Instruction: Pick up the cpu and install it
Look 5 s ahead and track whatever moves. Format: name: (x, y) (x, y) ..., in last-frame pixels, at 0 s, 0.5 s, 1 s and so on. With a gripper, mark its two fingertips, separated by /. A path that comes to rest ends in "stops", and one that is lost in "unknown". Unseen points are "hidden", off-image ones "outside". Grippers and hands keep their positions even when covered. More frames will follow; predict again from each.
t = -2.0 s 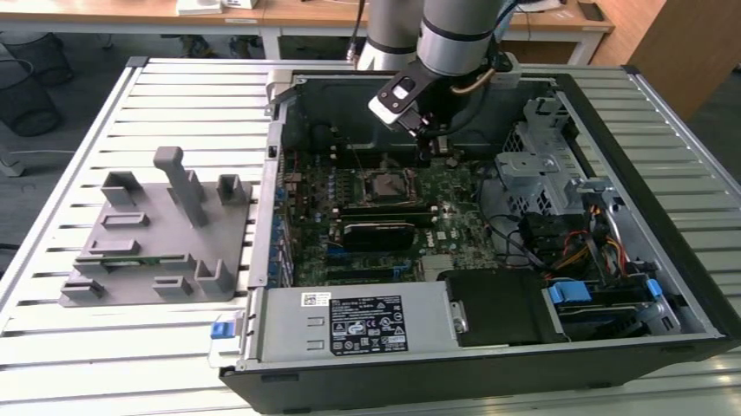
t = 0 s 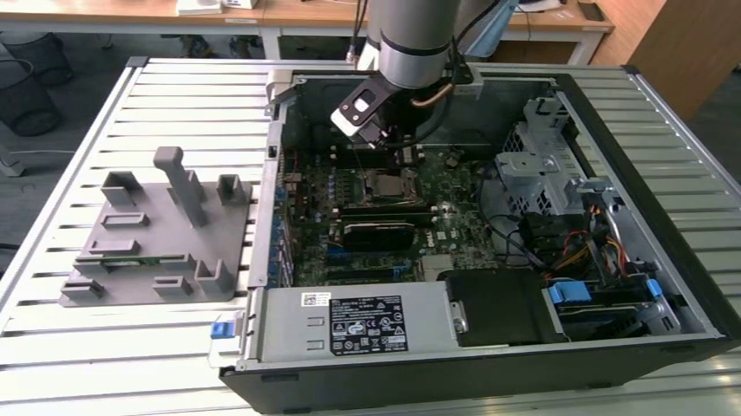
gripper: (392, 178)/(392, 178) (382, 180)/(382, 179) (380, 181)/(380, 180) (378, 184)/(378, 184) (377, 186)/(377, 186) stops

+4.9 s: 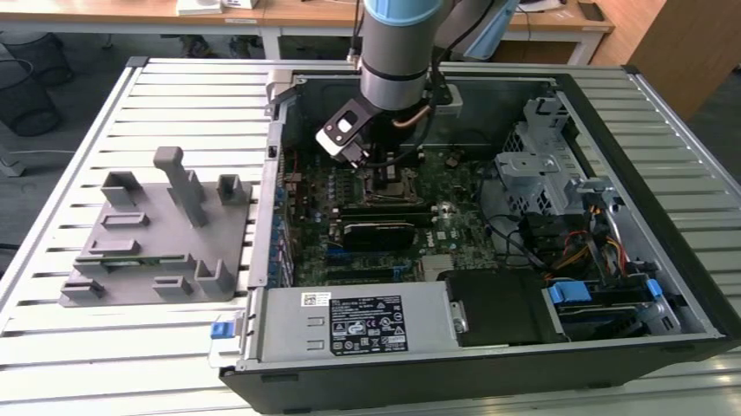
gripper: (378, 191)/(378, 190) (379, 189)/(378, 189) (379, 183)/(379, 183) (381, 183)/(381, 183) (385, 183)/(385, 183) (389, 183)/(389, 182) (393, 183)/(393, 182) (394, 183)/(394, 182) (395, 182)/(395, 182) (395, 179)/(395, 179) (397, 172)/(396, 172)

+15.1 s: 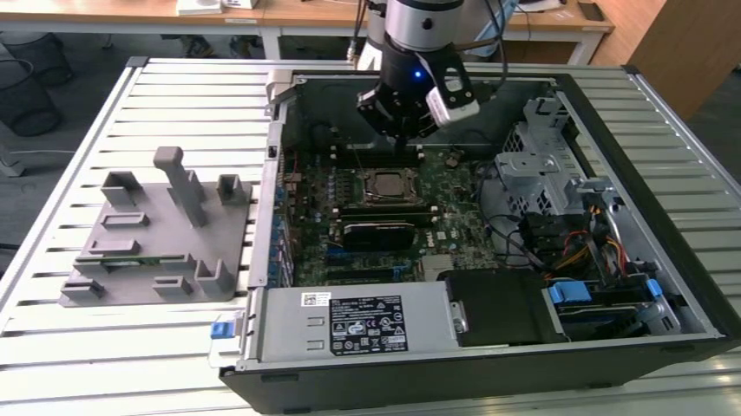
gripper: (397, 158)/(397, 158) (395, 156)/(395, 156) (393, 157)/(393, 157) (385, 157)/(385, 157) (373, 157)/(372, 157) (364, 158)/(364, 158) (358, 160)/(358, 160) (354, 160)/(353, 160) (351, 159)/(351, 159) stops

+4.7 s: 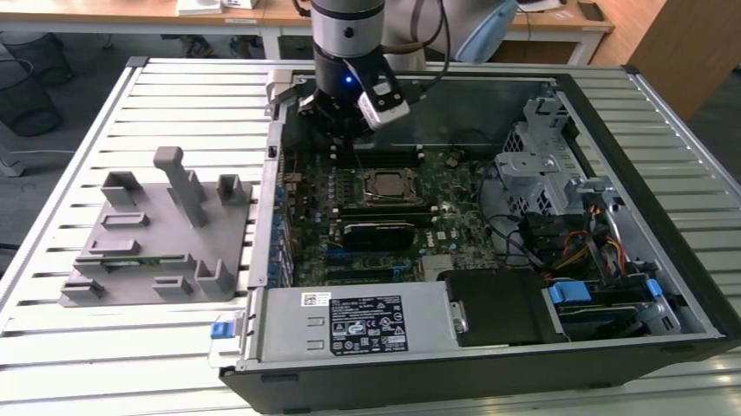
thin metal socket lever: (358, 158) (358, 158) (358, 158) (359, 157) (359, 157) (360, 156) (367, 157) (373, 158) (380, 159) stops
gripper: (347, 158)/(347, 158) (345, 156)/(345, 156) (344, 154)/(343, 154) (343, 152)/(343, 152) (346, 151)/(345, 151) (352, 151)/(351, 151) (359, 151)/(358, 151) (368, 151)/(368, 151) stops

